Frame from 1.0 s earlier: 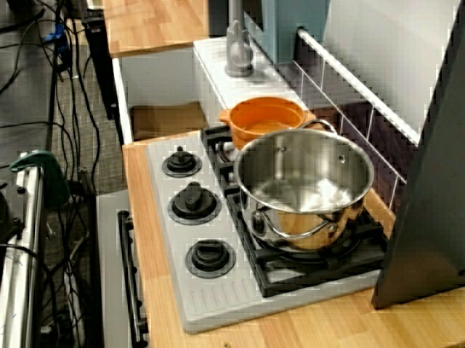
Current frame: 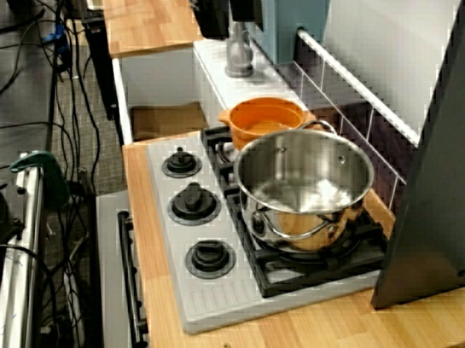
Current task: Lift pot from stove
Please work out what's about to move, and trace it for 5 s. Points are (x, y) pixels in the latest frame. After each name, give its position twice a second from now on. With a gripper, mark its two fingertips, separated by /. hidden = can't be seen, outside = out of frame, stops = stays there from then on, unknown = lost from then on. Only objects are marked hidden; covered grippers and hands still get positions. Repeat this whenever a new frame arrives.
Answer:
small orange pot: (267, 124) (267, 124) (267, 124) (267, 124) (267, 124) (267, 124) (267, 124) (266, 123) (263, 120) (259, 117) (251, 95)
black robot gripper: (217, 37)/(245, 20) (224, 63)/(246, 42) (227, 83)/(248, 61) (235, 99)/(256, 75) (243, 115)/(264, 90) (241, 126)/(262, 101) (239, 136)/(260, 112) (238, 144)/(257, 121) (239, 142)/(252, 125) (240, 140)/(247, 129) (233, 116)/(240, 106)

